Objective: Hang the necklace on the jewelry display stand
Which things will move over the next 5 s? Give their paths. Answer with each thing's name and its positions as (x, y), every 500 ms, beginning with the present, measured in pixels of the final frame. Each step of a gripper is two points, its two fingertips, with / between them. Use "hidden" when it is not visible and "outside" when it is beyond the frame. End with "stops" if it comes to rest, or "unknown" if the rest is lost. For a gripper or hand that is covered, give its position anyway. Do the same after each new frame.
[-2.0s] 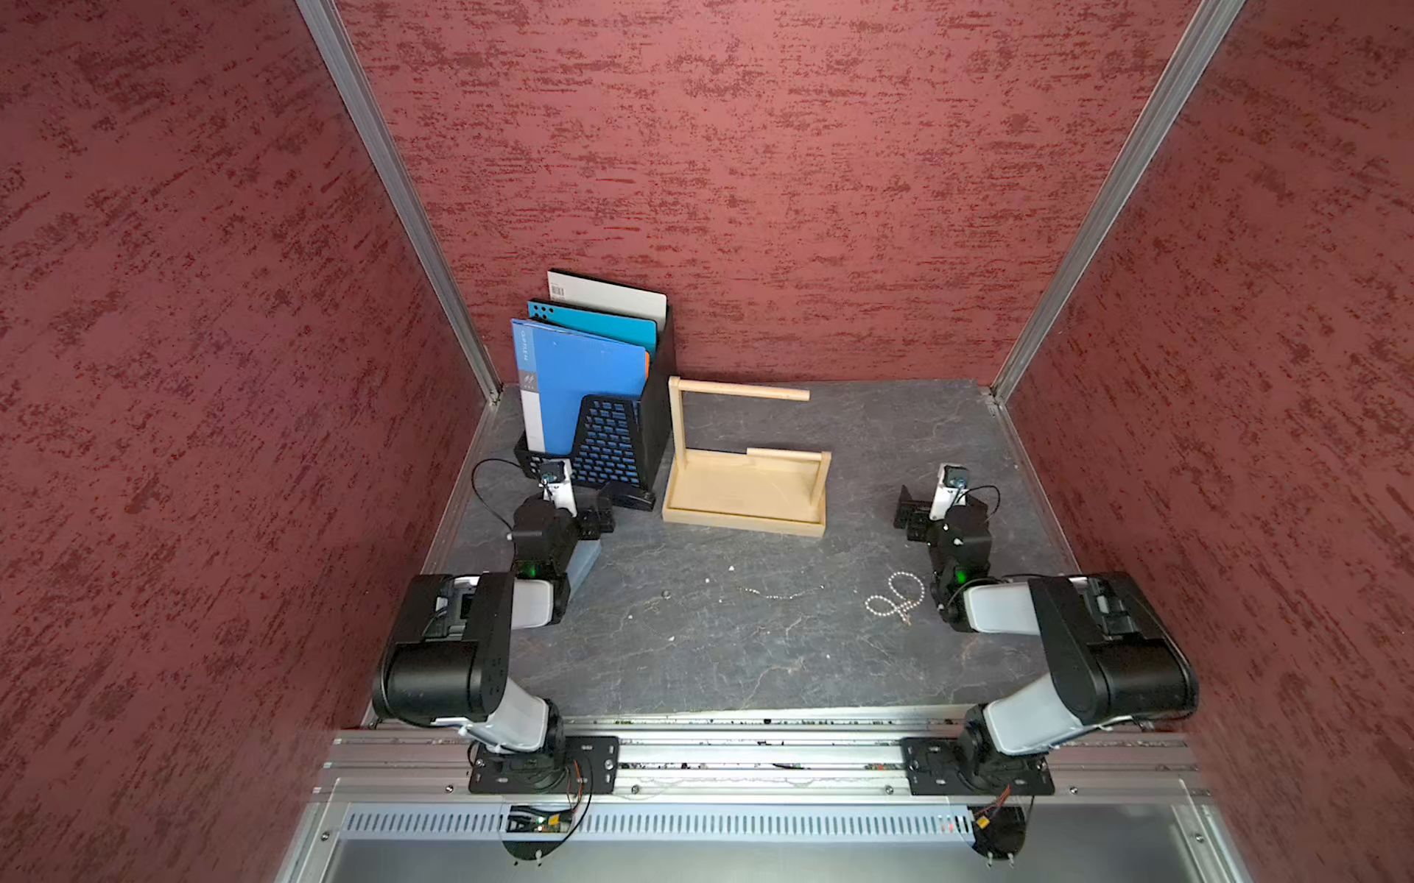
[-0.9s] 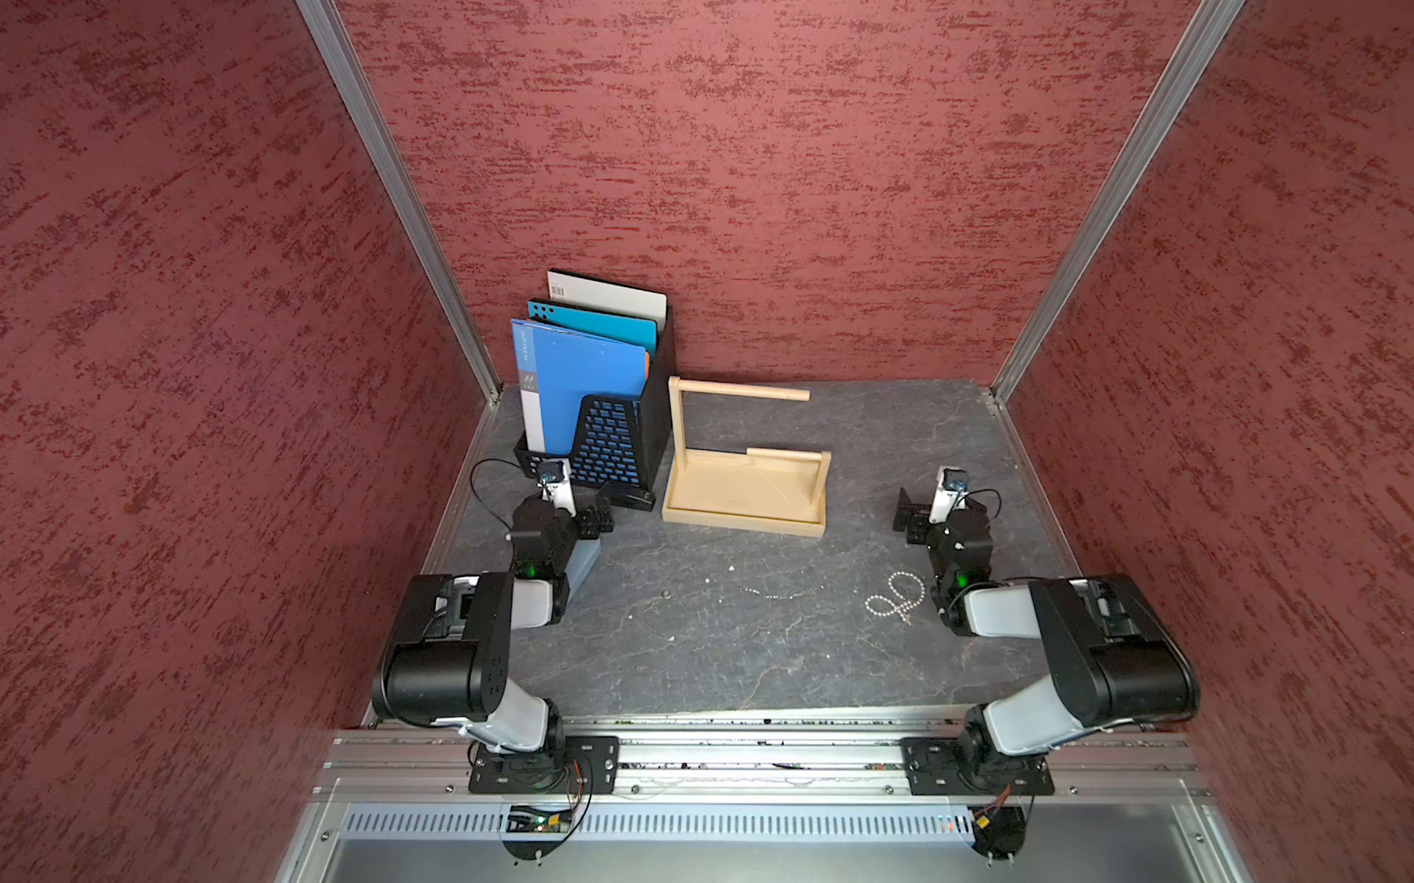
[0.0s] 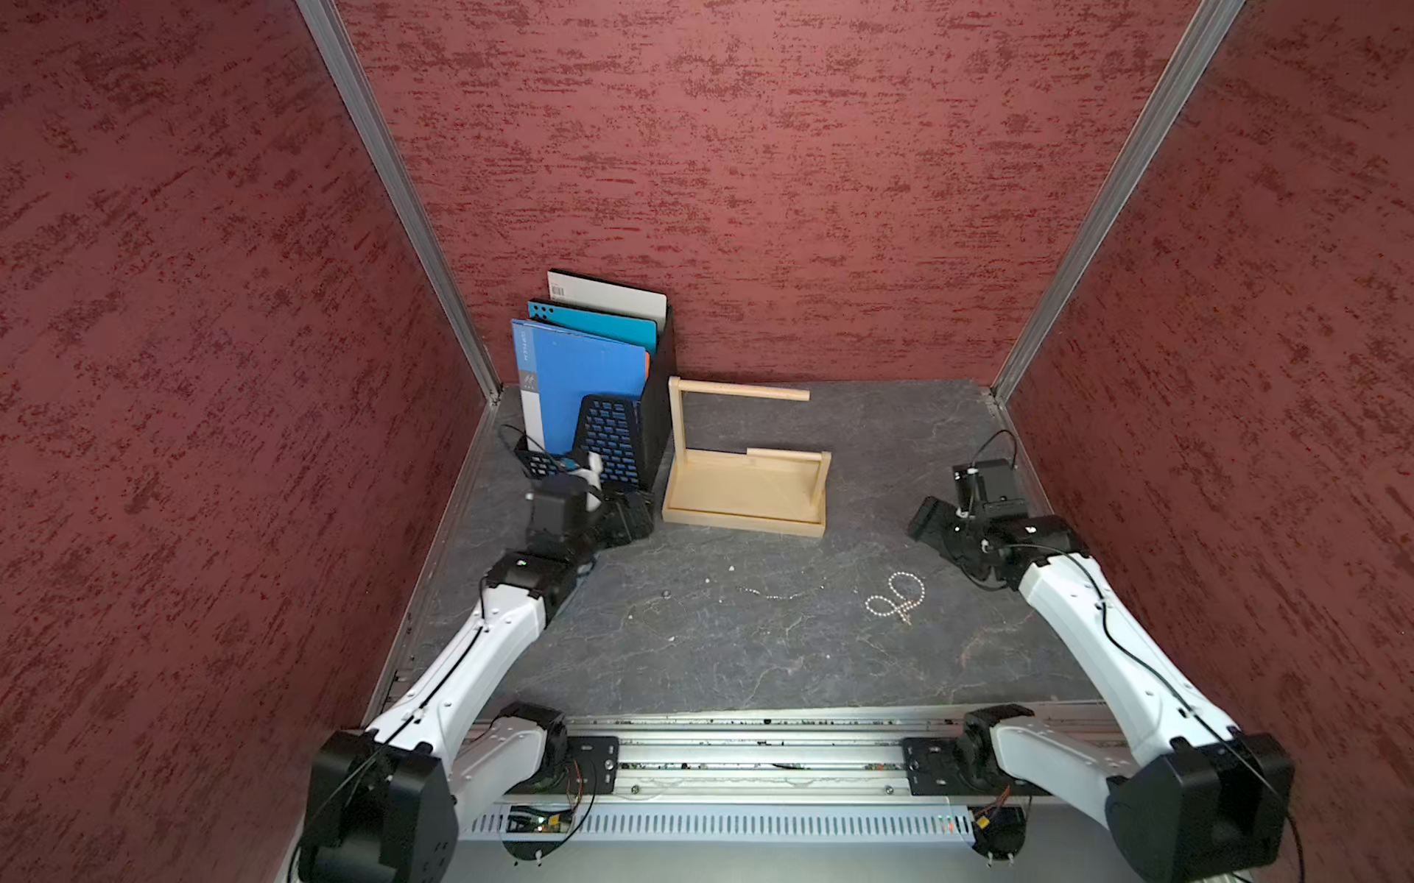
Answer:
white pearl necklace: (897, 596) (897, 596) (897, 596) (891, 598) (882, 567) (897, 508) (904, 473) (870, 450) (872, 448) (856, 464) (751, 502)
robot's left gripper: (608, 512)/(656, 502) (768, 553)/(815, 582) (768, 564)/(813, 598) (765, 560)/(811, 594) (741, 536)/(793, 565) (785, 504)/(834, 547) (822, 469)/(862, 500) (852, 481)/(877, 500) (857, 458)/(886, 478) (855, 460)/(857, 462) (786, 467)/(788, 469)
robot's right gripper: (912, 524)/(955, 550) (896, 593)/(924, 605) (883, 587)/(904, 594) (885, 579)/(888, 580) (897, 531)/(899, 532) (916, 467)/(918, 469) (929, 428)/(931, 429) (890, 419)/(892, 421) (890, 418)/(892, 419) (895, 419)/(897, 420) (851, 481)/(886, 478)

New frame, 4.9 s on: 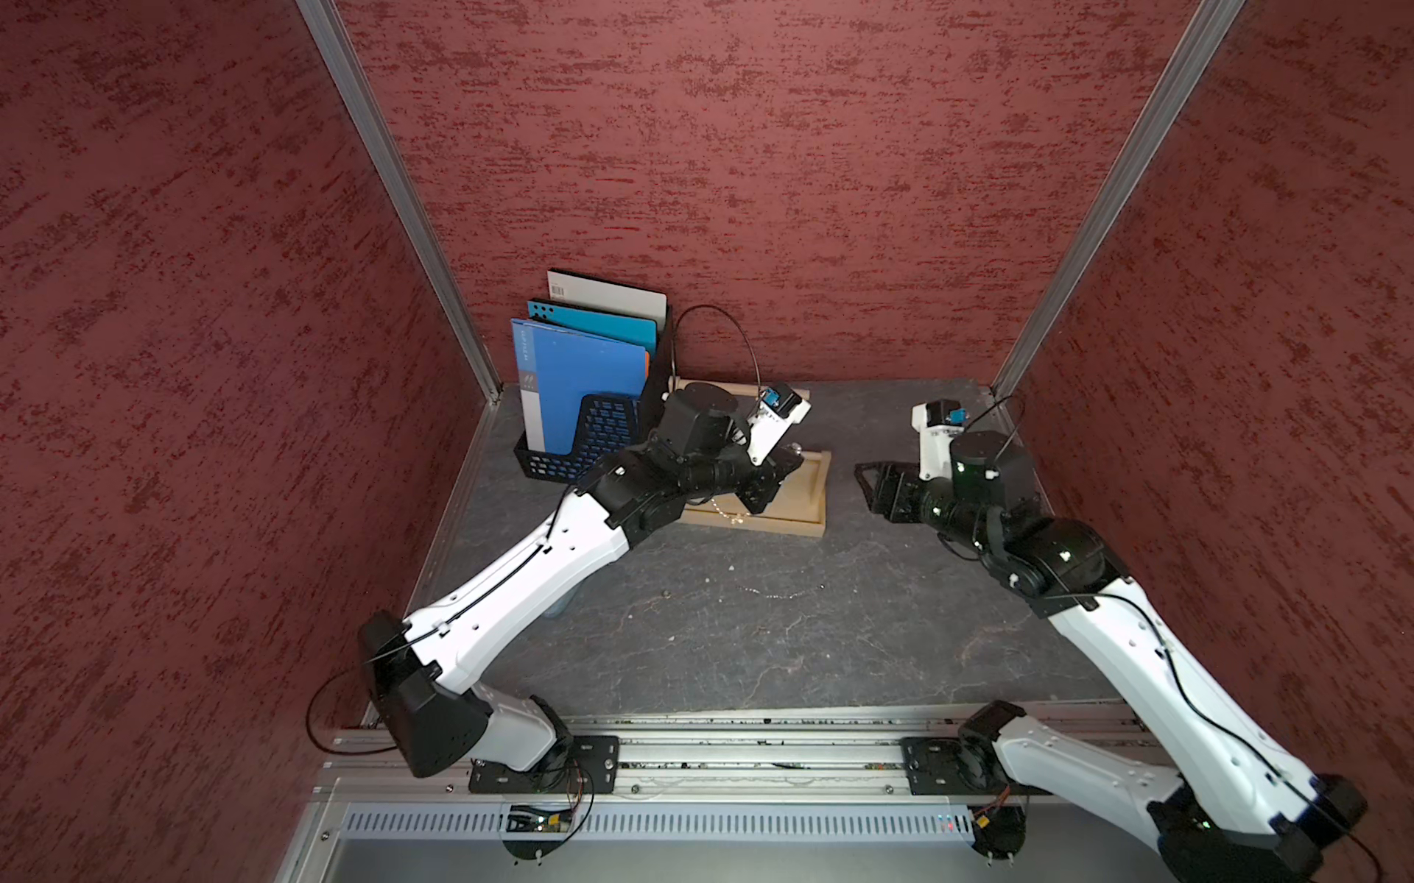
white pearl necklace: (747, 499) (778, 523) (730, 517) (742, 512) (743, 511) (747, 508) (763, 485) (780, 449) (798, 415) (802, 392) (781, 379)
robot's left gripper: (796, 459)/(798, 462) (755, 482)/(757, 484) (758, 486)/(760, 488) (750, 479)/(752, 482) (744, 476)/(747, 478) (741, 476)/(743, 479) (741, 489)/(743, 492) (752, 470)/(755, 473) (781, 427)/(784, 430) (791, 398)/(795, 400) (772, 387)/(776, 388)
robot's right gripper: (854, 471)/(891, 472) (780, 509)/(798, 499) (742, 511)/(757, 498) (749, 502)/(760, 493) (743, 504)/(752, 498) (750, 494)/(753, 492) (789, 452)/(793, 450) (807, 411)/(811, 410) (823, 380)/(827, 379) (820, 359)/(824, 358) (798, 350)/(802, 350)

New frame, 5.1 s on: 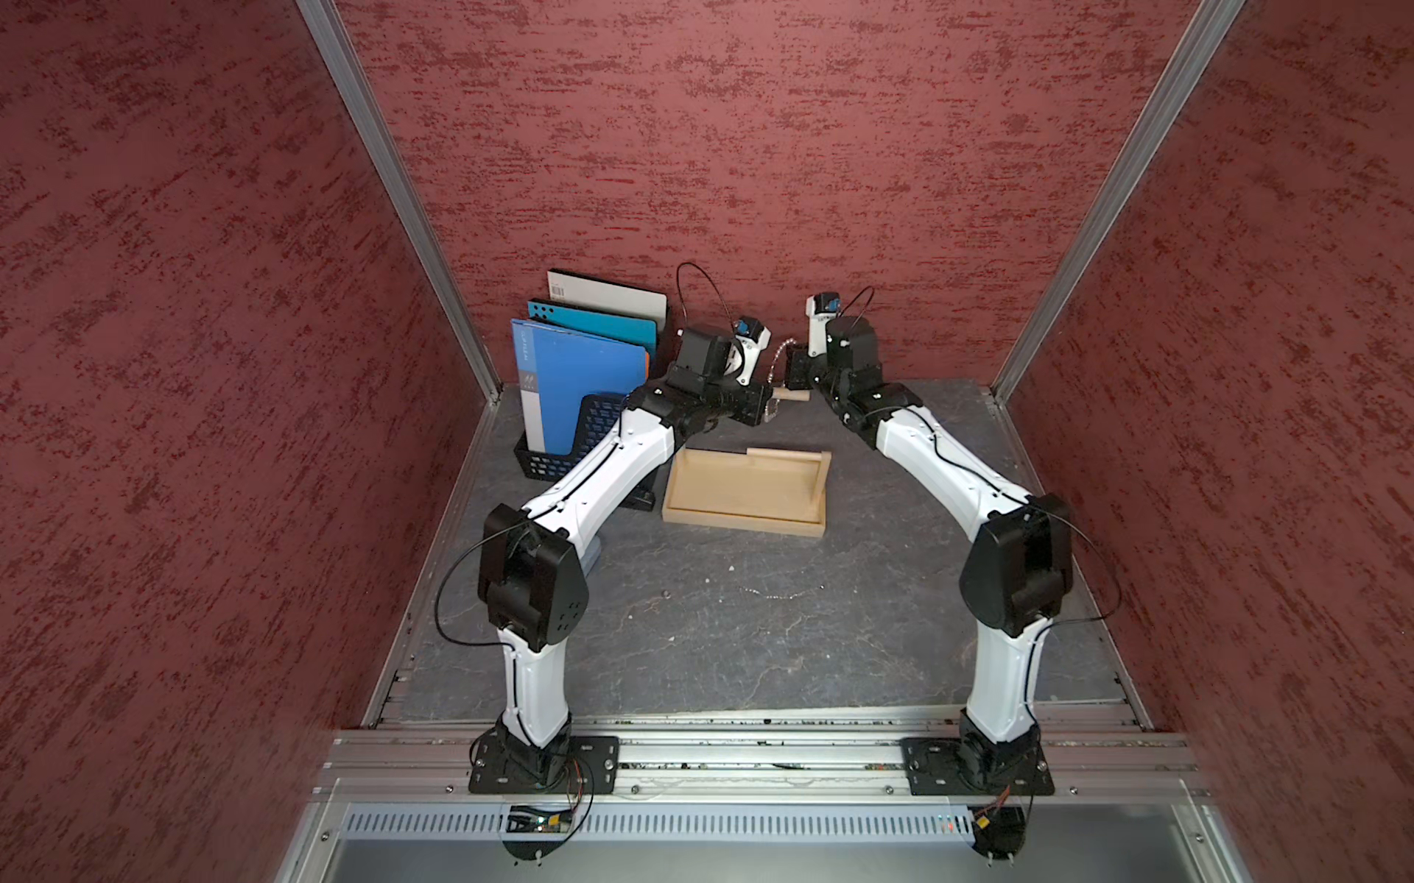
white pearl necklace: (778, 377) (709, 380) (710, 397) (722, 407) (718, 408) (694, 428) (720, 419) (711, 417) (708, 423) (716, 419) (702, 423)
robot's left gripper: (766, 390)/(769, 391) (699, 385)/(703, 386) (689, 401)/(694, 402) (691, 416)/(697, 418) (690, 415)/(696, 416) (683, 401)/(693, 403) (661, 412)/(675, 416) (639, 506)/(656, 511) (678, 553)/(695, 559) (703, 566)/(721, 576) (723, 587)/(741, 602)
robot's right gripper: (791, 347)/(795, 347) (730, 346)/(734, 346) (720, 360)/(723, 359) (712, 363)/(723, 359) (707, 366)/(720, 360) (706, 359)/(721, 353) (709, 347)/(727, 341) (744, 424)/(763, 418) (775, 492)/(795, 488) (784, 540)/(804, 539) (796, 588)/(817, 590)

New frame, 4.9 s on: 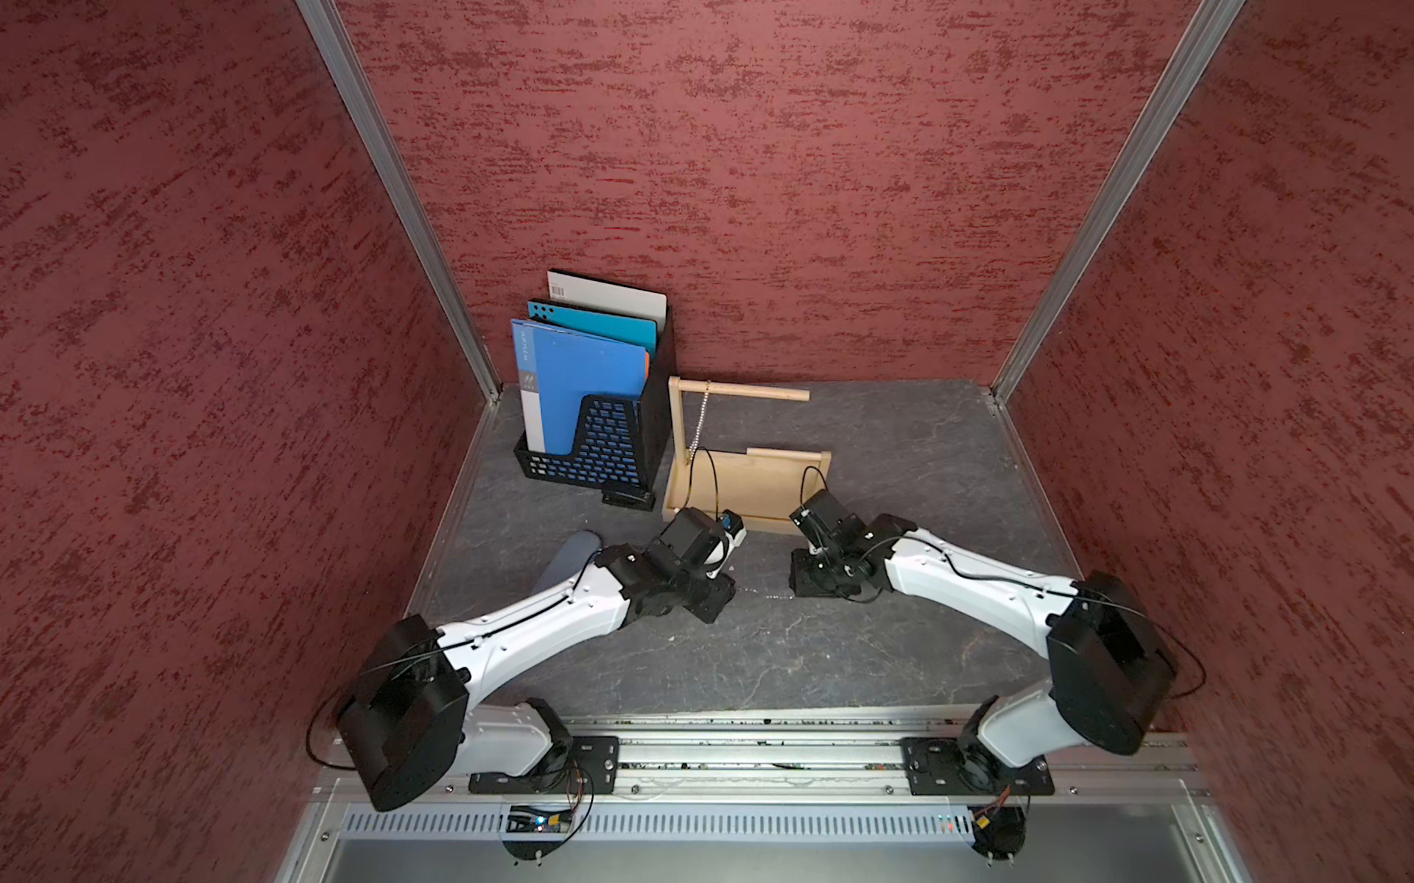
thin metal chain necklace: (775, 592) (775, 592) (775, 592) (775, 592) (782, 592) (796, 590) (816, 559) (806, 525) (794, 519) stops
robot's left gripper: (715, 582)/(733, 596) (757, 586)/(772, 605) (751, 594)/(766, 613) (750, 594)/(766, 613) (749, 594)/(765, 614) (751, 591)/(767, 611) (744, 544)/(762, 561) (743, 510)/(763, 526) (764, 510)/(776, 520) (775, 497)/(787, 507) (779, 495)/(781, 496)
robot's right gripper: (792, 583)/(814, 583) (818, 592)/(834, 596) (815, 583)/(825, 585) (821, 588)/(830, 590) (832, 580)/(833, 581) (845, 574)/(845, 574) (831, 511)/(832, 511) (809, 483)/(810, 483) (794, 484)/(795, 485) stops

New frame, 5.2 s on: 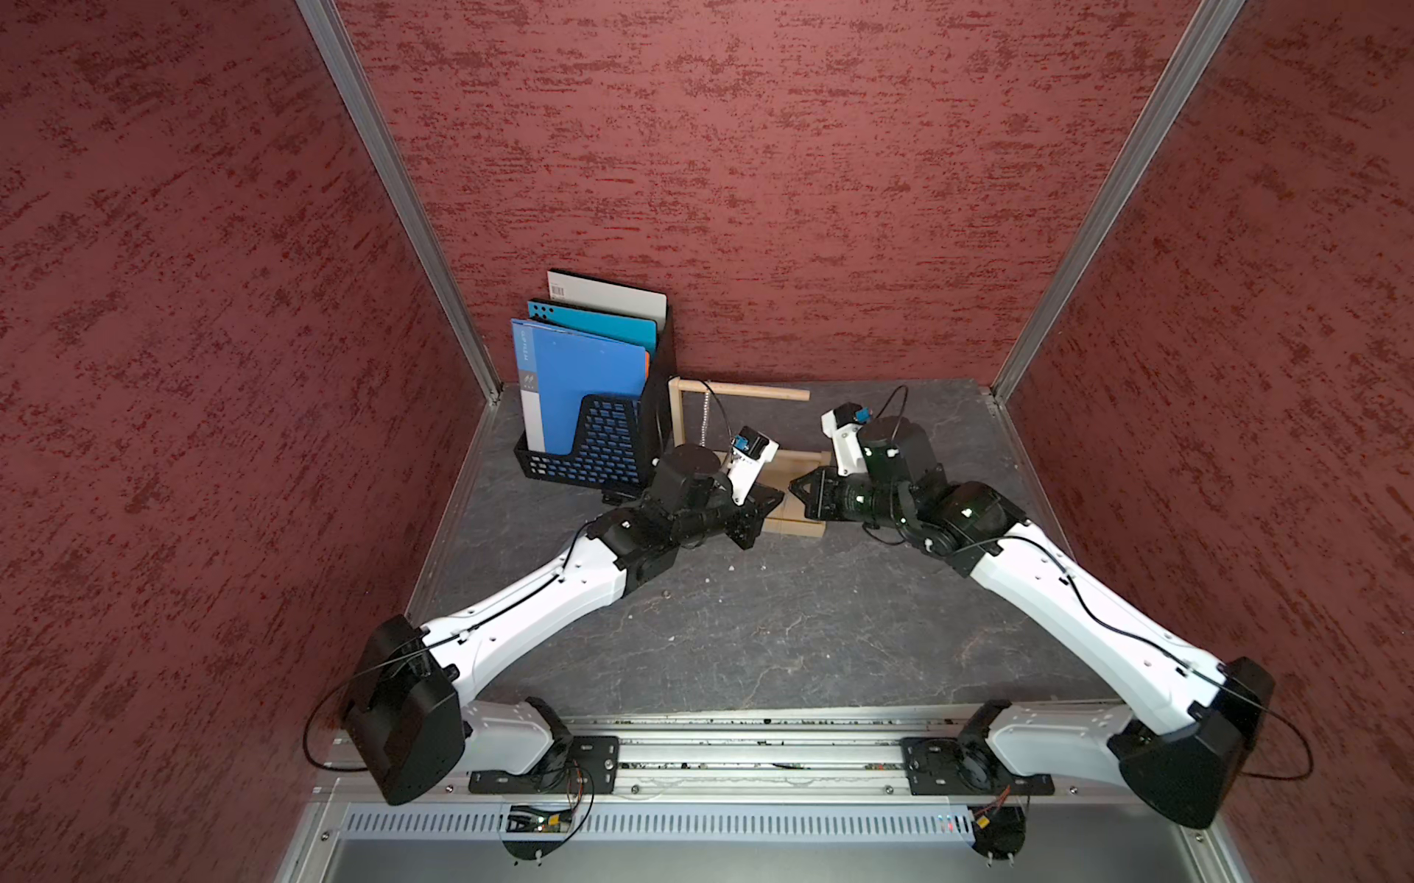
thin metal chain necklace: (789, 519) (812, 568) (820, 574) (820, 574) (820, 574) (820, 574) (825, 573) (838, 569) (844, 555) (831, 533) (803, 523)
robot's left gripper: (777, 494)/(781, 497) (758, 517)/(764, 522) (754, 527)/(761, 532) (761, 540)/(769, 547) (760, 544)/(768, 551) (758, 546)/(766, 553) (757, 549)/(765, 555) (756, 549)/(765, 556) (758, 540)/(767, 548) (764, 497)/(778, 510) (756, 466)/(765, 472)
robot's right gripper: (793, 487)/(793, 487) (848, 564)/(849, 564) (871, 574)/(897, 584) (866, 588)/(883, 596) (863, 593)/(874, 599) (860, 583)/(872, 590) (862, 588)/(871, 594) (877, 589)/(878, 589) (882, 516)/(883, 516) (827, 460)/(828, 459) (773, 470)/(773, 469)

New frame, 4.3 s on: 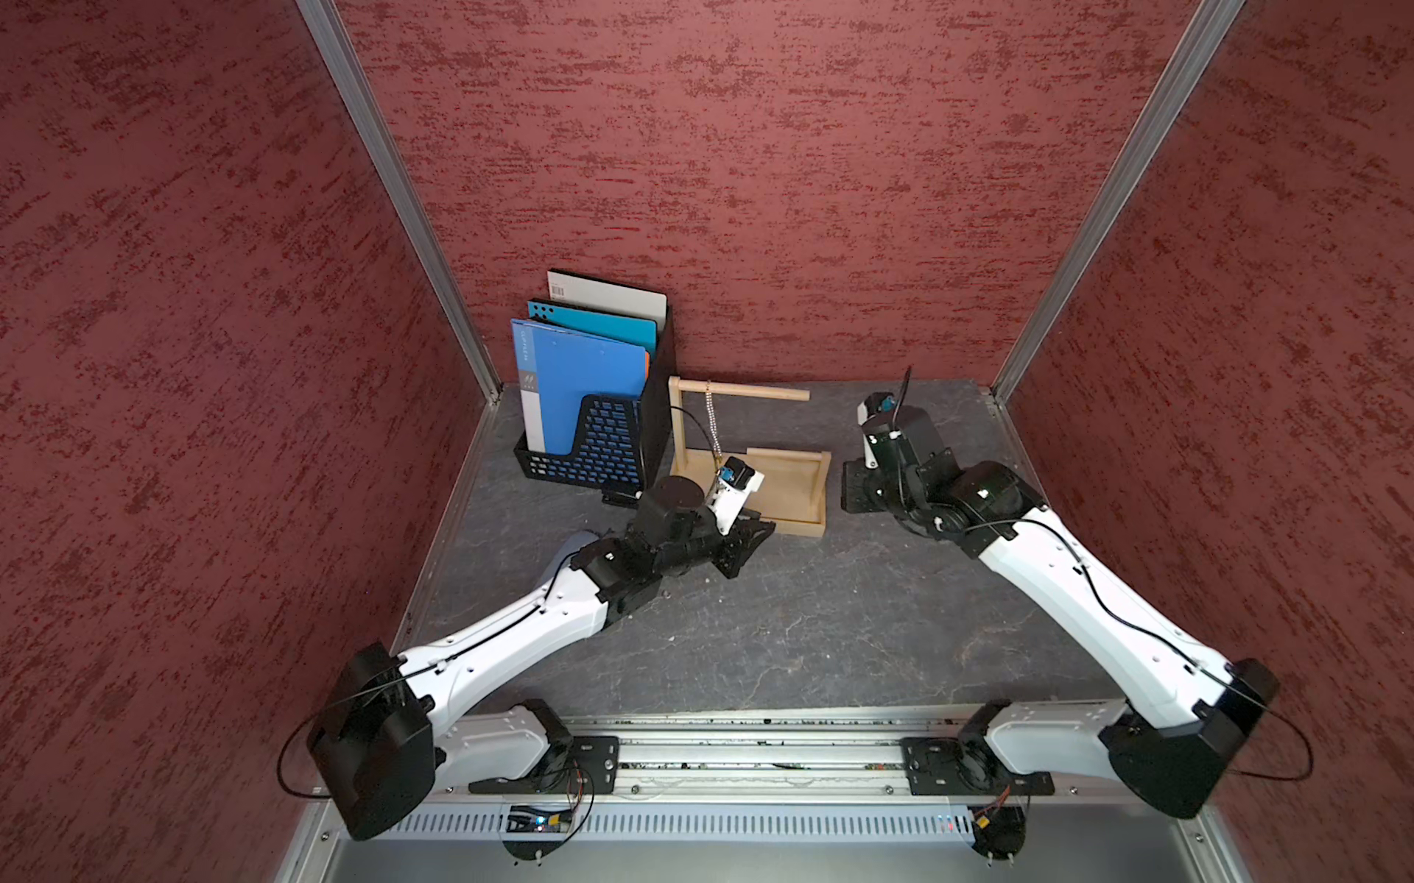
thin metal chain necklace: (842, 536) (814, 527) (787, 517) (764, 510) stops
robot's left gripper: (761, 517)/(773, 528) (764, 468)/(778, 480) (754, 472)/(764, 480) stops
robot's right gripper: (852, 474)/(853, 474) (790, 461)/(791, 461) (765, 473)/(766, 473) stops

